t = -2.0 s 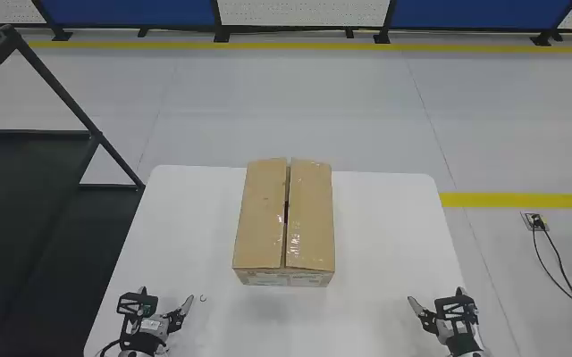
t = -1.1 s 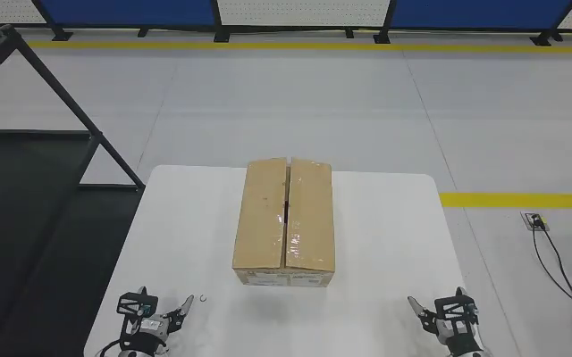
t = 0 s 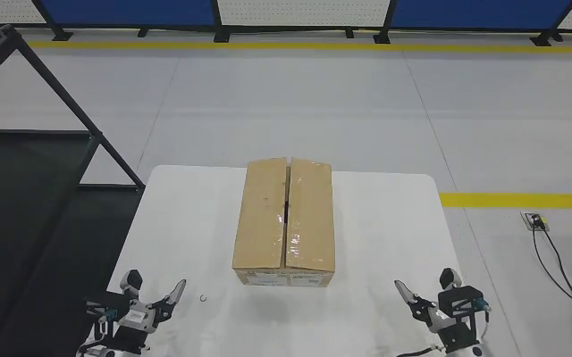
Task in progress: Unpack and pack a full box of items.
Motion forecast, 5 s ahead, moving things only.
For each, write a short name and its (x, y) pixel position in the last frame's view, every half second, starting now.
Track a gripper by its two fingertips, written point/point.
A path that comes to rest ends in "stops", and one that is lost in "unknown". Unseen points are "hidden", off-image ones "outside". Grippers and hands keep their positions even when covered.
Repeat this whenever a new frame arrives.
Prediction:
cardboard box: (285, 225) (285, 225) (285, 225) (287, 226) (289, 226) (294, 227) (297, 228) (298, 228) (301, 227) stops
robot's left gripper: (130, 272)/(187, 283) (131, 271)/(188, 283) (160, 238)/(211, 256) (169, 236)/(220, 254) (198, 242)/(244, 270) (222, 245)/(266, 282) (191, 244)/(239, 273) (219, 248)/(262, 285) (242, 250)/(283, 292) (269, 252)/(307, 299) (174, 222)/(226, 249)
robot's right gripper: (392, 284)/(449, 270) (391, 284)/(448, 270) (379, 276)/(433, 259) (364, 281)/(418, 257) (345, 291)/(398, 258) (335, 300)/(387, 260) (330, 303)/(382, 261) (332, 306)/(383, 264) (338, 309)/(390, 269) (346, 312)/(399, 273) (331, 316)/(381, 269)

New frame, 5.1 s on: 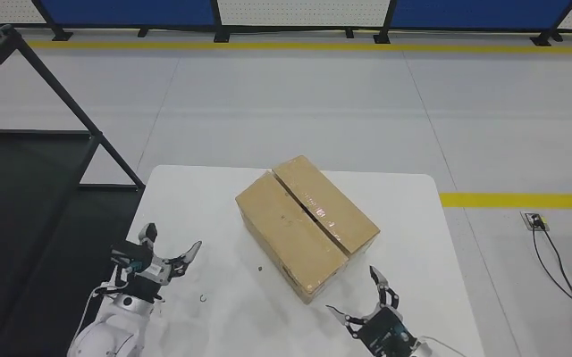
cardboard box: (305, 226) (305, 226) (305, 226) (305, 226) (308, 222) (311, 218) (314, 215) stops
robot's left gripper: (148, 224)/(204, 244) (128, 227)/(186, 241) (124, 219)/(182, 230) (128, 219)/(185, 230) (128, 219)/(185, 230) (134, 219)/(190, 235) (161, 226)/(213, 250) (175, 233)/(225, 260) (161, 216)/(210, 240) (161, 209)/(209, 228) (196, 182)/(239, 205)
robot's right gripper: (324, 311)/(373, 265) (314, 310)/(363, 266) (303, 312)/(359, 281) (294, 302)/(351, 278) (298, 289)/(354, 268) (320, 275)/(378, 259) (339, 269)/(398, 255) (351, 266)/(411, 255) (335, 323)/(385, 271) (330, 326)/(377, 271) (352, 288)/(394, 253)

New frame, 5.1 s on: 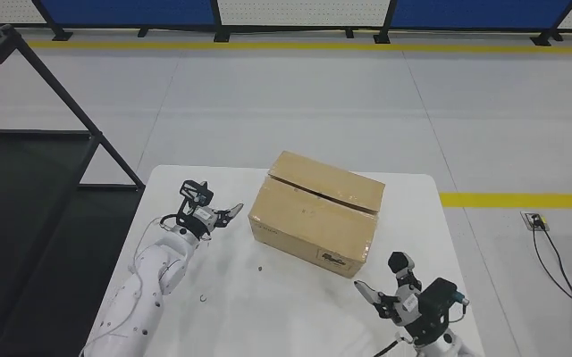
cardboard box: (316, 213) (317, 213) (320, 215) (322, 216) (322, 217) (322, 217) (323, 218) (323, 220) (324, 228) (319, 236) (310, 241)
clear tape strip: hidden hidden hidden (272, 174) (271, 175) (271, 175) (271, 175) (271, 176) (270, 180) (265, 185) (253, 190)
robot's left gripper: (202, 183)/(244, 207) (219, 186)/(257, 214) (222, 192)/(260, 222) (225, 196)/(263, 227) (228, 200)/(265, 234) (231, 202)/(267, 237) (231, 204)/(267, 240) (229, 204)/(266, 240) (207, 200)/(247, 229) (186, 201)/(228, 224) (176, 202)/(218, 222)
robot's right gripper: (353, 286)/(396, 252) (364, 251)/(400, 237) (382, 233)/(404, 226) (380, 215)/(389, 217) (382, 217)/(384, 217) (384, 228)/(380, 224) (367, 238)/(372, 224) (364, 227)/(365, 225) (364, 235)/(364, 235) (359, 247)/(359, 247) (347, 255)/(347, 255)

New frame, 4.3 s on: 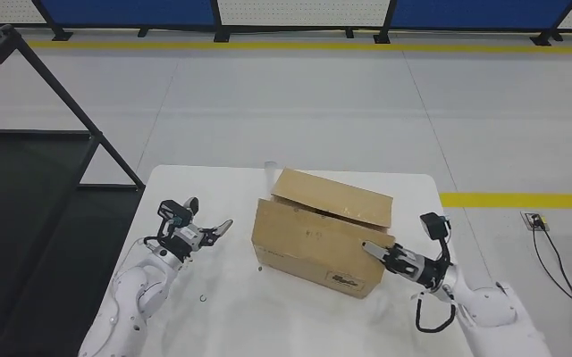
cardboard box: (323, 234) (314, 239) (305, 244) (301, 242) stops
clear tape strip: (270, 183) (258, 188) (246, 193) (238, 194) stops
robot's left gripper: (193, 198)/(234, 224) (179, 202)/(221, 223) (174, 204)/(216, 223) (173, 206)/(215, 224) (172, 207)/(214, 226) (167, 211)/(195, 229) (175, 209)/(191, 221) (189, 206)/(199, 197) (210, 210)/(215, 187) (220, 210)/(220, 181) (237, 204)/(236, 172)
robot's right gripper: (362, 242)/(362, 242) (352, 252)/(352, 252) (343, 256)/(343, 255) (342, 247)/(342, 246) (357, 257)/(353, 231) (392, 285)/(379, 234) (393, 298)/(381, 240) (405, 290)/(392, 231) (412, 293)/(401, 233) stops

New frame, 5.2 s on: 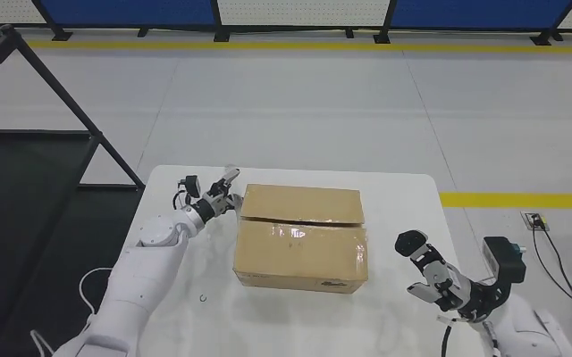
clear tape strip: (234, 195) (226, 199) (219, 204) (211, 209) (208, 210) (206, 211) (203, 211) (196, 212) (191, 216) (188, 220) (189, 226)
robot's left gripper: (241, 200)/(236, 168) (231, 188)/(214, 163) (217, 188)/(191, 170) (196, 187)/(159, 174) (177, 191)/(133, 182) (179, 200)/(134, 194) (169, 201)/(125, 192) (149, 202)/(103, 195) (143, 207)/(93, 201) (138, 214)/(86, 210) (116, 225)/(63, 227)

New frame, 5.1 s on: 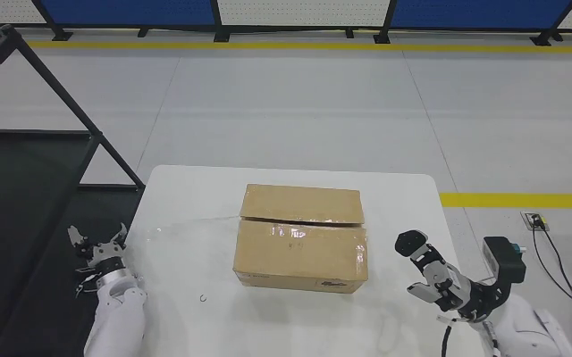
clear tape strip: (189, 227) (192, 227) (195, 227) (198, 228) (209, 219) (207, 212) (206, 209) (207, 209) (207, 213) (211, 211) (214, 209)
robot's left gripper: (118, 227)/(66, 229) (177, 217)/(136, 209) (206, 235)/(177, 214) (208, 231)/(191, 202) (198, 211)/(171, 185) (184, 203)/(150, 185) (171, 196)/(130, 178) (182, 204)/(146, 182) (205, 224)/(183, 196) (211, 210)/(187, 180) (194, 188)/(155, 165)

